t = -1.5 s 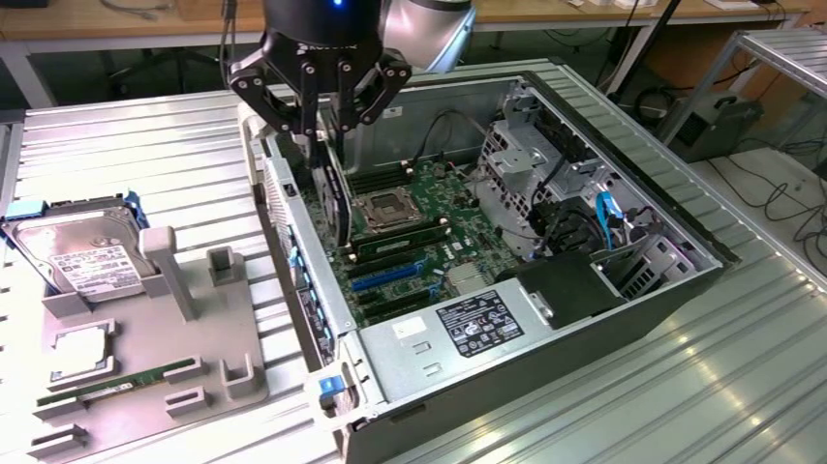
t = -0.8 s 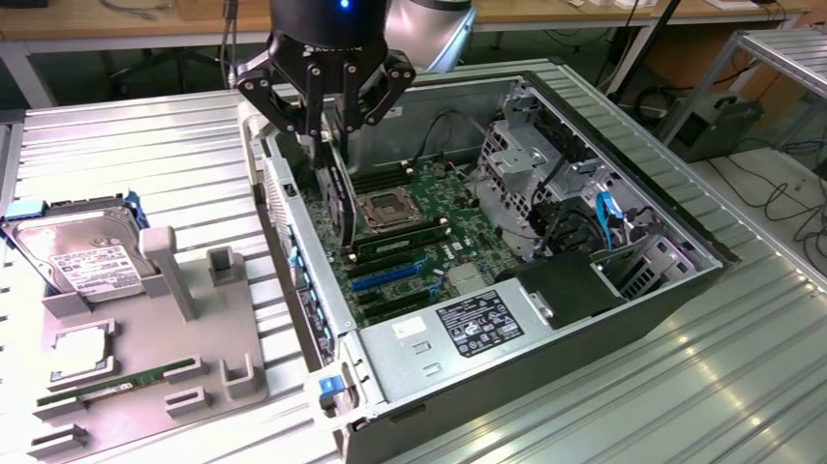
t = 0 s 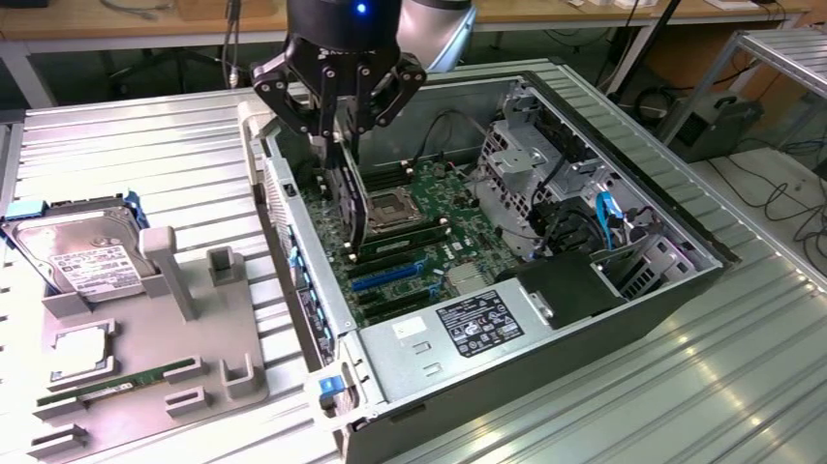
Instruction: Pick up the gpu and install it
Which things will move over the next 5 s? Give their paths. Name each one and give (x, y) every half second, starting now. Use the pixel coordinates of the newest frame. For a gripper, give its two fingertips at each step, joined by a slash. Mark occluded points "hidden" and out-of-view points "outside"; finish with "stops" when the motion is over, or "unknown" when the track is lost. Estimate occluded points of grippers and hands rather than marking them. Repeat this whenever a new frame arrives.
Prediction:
graphics card: (346, 182) (352, 181) (358, 181) (363, 181) (370, 180) (377, 179) (385, 179) (391, 179) (396, 178) (401, 178) (406, 177)
gripper: (349, 159)/(332, 161) (356, 159)/(339, 162) (360, 160)/(344, 163) (366, 162)/(349, 164) (371, 162)/(355, 165) (378, 163)/(362, 165) (385, 163)/(369, 165) (392, 163)/(376, 165) (396, 163)/(381, 165) (401, 163)/(386, 165) (405, 164)/(390, 166)

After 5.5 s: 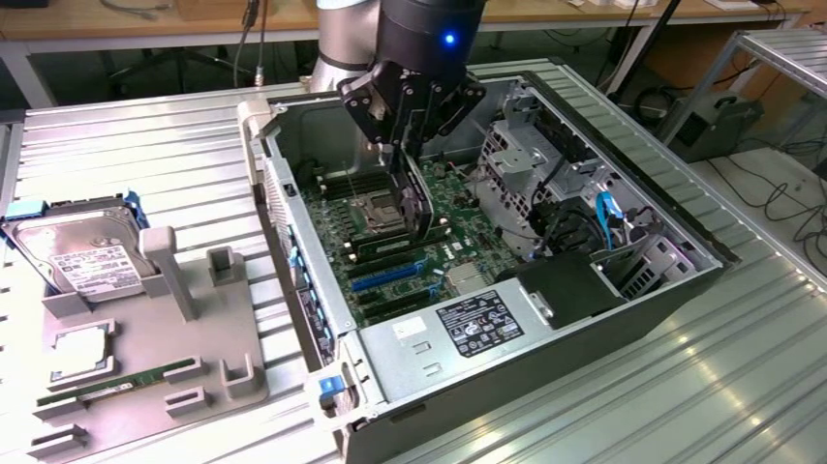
graphics card: (411, 177) (417, 176) (423, 175) (429, 174) (436, 174) (443, 173) (449, 173) (455, 173) stops
gripper: (410, 164)/(395, 166) (415, 165)/(400, 167) (421, 165)/(407, 167) (428, 164)/(414, 166) (436, 164)/(423, 166) (444, 163)/(430, 165) (450, 163)/(437, 165) (456, 162)/(443, 164) stops

